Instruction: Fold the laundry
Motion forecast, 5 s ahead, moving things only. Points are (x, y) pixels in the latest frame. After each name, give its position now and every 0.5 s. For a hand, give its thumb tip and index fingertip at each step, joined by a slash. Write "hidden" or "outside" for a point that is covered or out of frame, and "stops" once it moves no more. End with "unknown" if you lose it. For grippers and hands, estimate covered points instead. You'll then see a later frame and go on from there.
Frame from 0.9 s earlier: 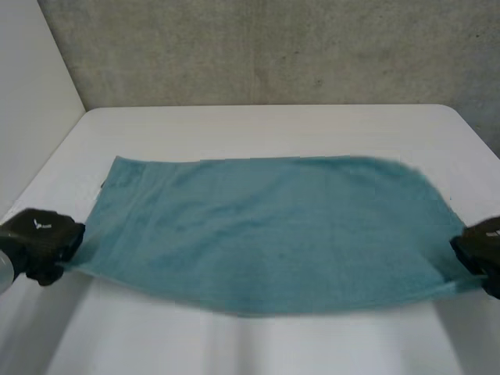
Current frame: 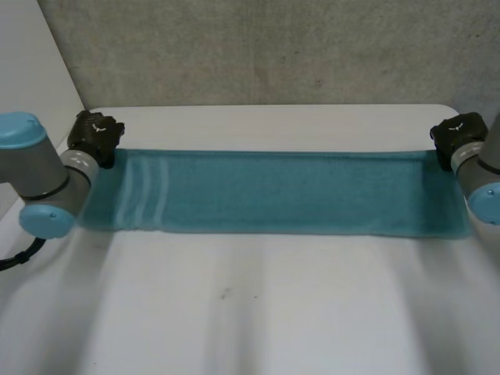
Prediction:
teal towel: (273, 193) (277, 197) (277, 198) (309, 203) (343, 210) (286, 209) (272, 209) (272, 209) (254, 209) (250, 210) (248, 212)
left robot hand: (110, 162)/(121, 133) (120, 149)/(137, 86) (140, 188)/(150, 118) (148, 206)/(156, 135) (147, 208)/(154, 136) (140, 202)/(146, 128) (170, 195)/(184, 119) (197, 226)/(213, 166) (160, 222)/(179, 150) (223, 198)/(240, 124) (215, 230)/(225, 167)
right robot hand: (445, 166)/(434, 139) (442, 145)/(437, 78) (447, 210)/(437, 167) outside outside (262, 197)/(235, 164) (273, 206)/(248, 144) (366, 245)/(354, 220) (229, 243)/(213, 224) (272, 198)/(255, 139) (274, 226)/(260, 170)

